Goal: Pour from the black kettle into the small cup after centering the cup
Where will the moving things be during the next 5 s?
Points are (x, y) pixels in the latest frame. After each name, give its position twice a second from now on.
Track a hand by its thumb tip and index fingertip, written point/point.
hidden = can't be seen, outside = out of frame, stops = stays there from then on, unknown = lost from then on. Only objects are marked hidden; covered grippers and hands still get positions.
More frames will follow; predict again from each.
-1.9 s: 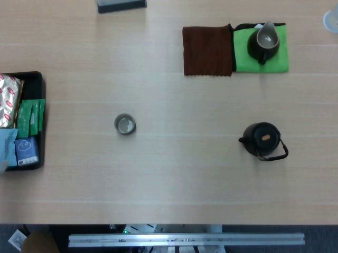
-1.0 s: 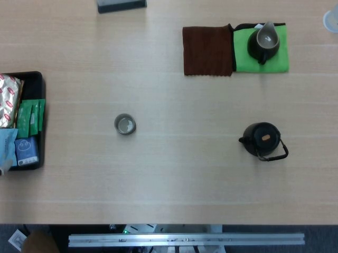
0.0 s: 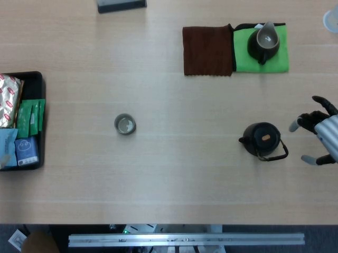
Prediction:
black kettle: (262, 139) (262, 139) (262, 139) (262, 139) (262, 139) (262, 139) (262, 141) (262, 144) (261, 146) (265, 150) (276, 133)
left robot hand: (7, 157)/(0, 112) (5, 160)/(0, 115) (4, 161)/(0, 116) (2, 161)/(0, 116) outside outside outside outside outside (10, 161)/(0, 115) (20, 155)/(0, 111)
right robot hand: (303, 158)/(291, 130) (293, 167)/(282, 142) (287, 173)/(275, 150) (281, 173)/(269, 152) (278, 177)/(267, 157) (278, 181)/(267, 159) (277, 184)/(272, 169) (271, 179)/(277, 170) (267, 171)/(281, 163) (266, 161)/(289, 152) (267, 146)/(300, 139)

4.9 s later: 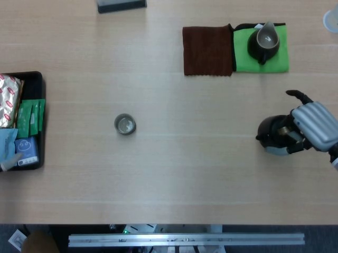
black kettle: (276, 134) (277, 128) (288, 123) (297, 118) (301, 115) (311, 113) (317, 113) (321, 113) (323, 113) stops
left robot hand: (20, 155)/(0, 111) (21, 155)/(0, 112) (22, 156)/(4, 114) (31, 154)/(18, 114) (69, 148)/(76, 108) (105, 148)/(121, 114) (112, 143)/(126, 112) (120, 141)/(131, 110) (122, 138)/(132, 112) stops
right robot hand: (266, 149)/(299, 140) (271, 131)/(304, 135) (280, 122)/(310, 130) (288, 114)/(317, 126) (293, 110)/(323, 123) (304, 107)/(334, 121) (312, 106)/(337, 119) (316, 106)/(337, 119) (319, 106)/(337, 119) stops

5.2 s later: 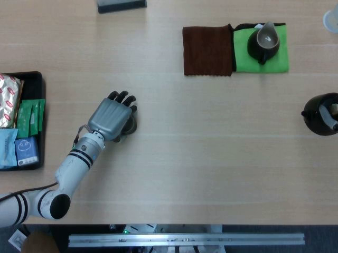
black kettle: (325, 114) (327, 114) (330, 114) (333, 114) (335, 114) (336, 113) (336, 113) (332, 113) (314, 112) (291, 111) (267, 114)
small grey cup: (126, 124) (137, 128) (154, 133) (171, 135) (184, 134) (187, 132) stops
left robot hand: (124, 137)/(134, 115) (134, 141)/(144, 119) (151, 145)/(162, 123) (167, 147)/(179, 125) (180, 146)/(193, 125) (184, 144)/(198, 124) (183, 146)/(198, 125) (173, 143)/(196, 106) (132, 122)/(150, 79) (87, 118)/(94, 69) (66, 142)/(69, 94)
right robot hand: (321, 106)/(337, 120) (323, 106)/(337, 120) (326, 106)/(337, 120) (330, 106)/(337, 120) (335, 104)/(337, 119) (337, 104)/(337, 119) (337, 104)/(337, 119) (328, 105)/(337, 119) (306, 107)/(333, 119) (280, 109)/(309, 120) (255, 114)/(283, 123)

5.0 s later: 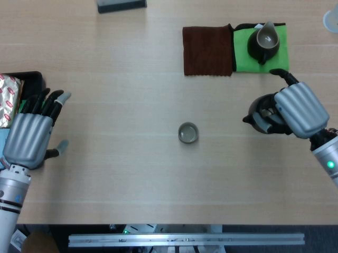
black kettle: (267, 114) (245, 120) (228, 121) (219, 117) (214, 114) (212, 112) (214, 110) (215, 110) (215, 110) (215, 113) (224, 114)
left robot hand: (66, 142)/(69, 94) (68, 151)/(71, 103) (64, 152)/(67, 103) (61, 151)/(61, 102) (60, 152)/(60, 103) (60, 152)/(59, 102) (62, 152)/(60, 103) (63, 152)/(61, 103) (62, 152)/(60, 102) (60, 152)/(57, 102) (58, 151)/(56, 102)
right robot hand: (255, 114)/(283, 123) (230, 123)/(255, 129) (212, 124)/(233, 130) (201, 124)/(221, 127) (194, 125)/(212, 126) (192, 126)/(209, 125) (194, 123)/(210, 123) (195, 122)/(211, 123) (194, 123)/(211, 123) (195, 123)/(213, 125) (206, 120)/(226, 125)

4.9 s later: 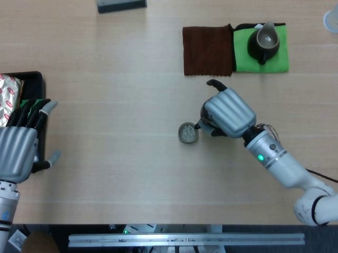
black kettle: (219, 114) (247, 112) (269, 111) (272, 114) (267, 118) (264, 119) (263, 119) (263, 119) (260, 120) (255, 118) (258, 118)
left robot hand: (59, 151)/(57, 102) (55, 149)/(53, 99) (55, 149)/(53, 99) (55, 149)/(54, 99) (55, 148)/(53, 99) (55, 148)/(53, 99) (55, 147)/(53, 98) (56, 146)/(53, 97) (55, 145)/(52, 96) (52, 144)/(50, 94) (50, 143)/(46, 93)
right robot hand: (200, 122)/(219, 126) (232, 115)/(255, 122) (256, 112)/(277, 120) (261, 114)/(282, 122) (258, 117)/(278, 125) (256, 119)/(276, 127) (254, 126)/(272, 127) (254, 131)/(266, 122) (256, 131)/(260, 111) (258, 130)/(262, 108) (258, 134)/(258, 114)

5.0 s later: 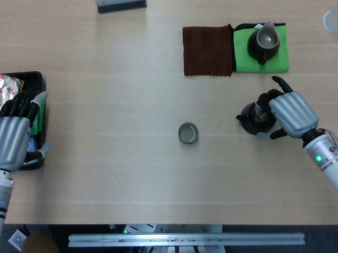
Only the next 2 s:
left robot hand: (50, 143)/(46, 93) (45, 140)/(40, 90) (38, 137)/(31, 87) (33, 138)/(24, 88) (33, 140)/(23, 91)
right robot hand: (258, 134)/(258, 114) (272, 128)/(268, 99) outside outside outside

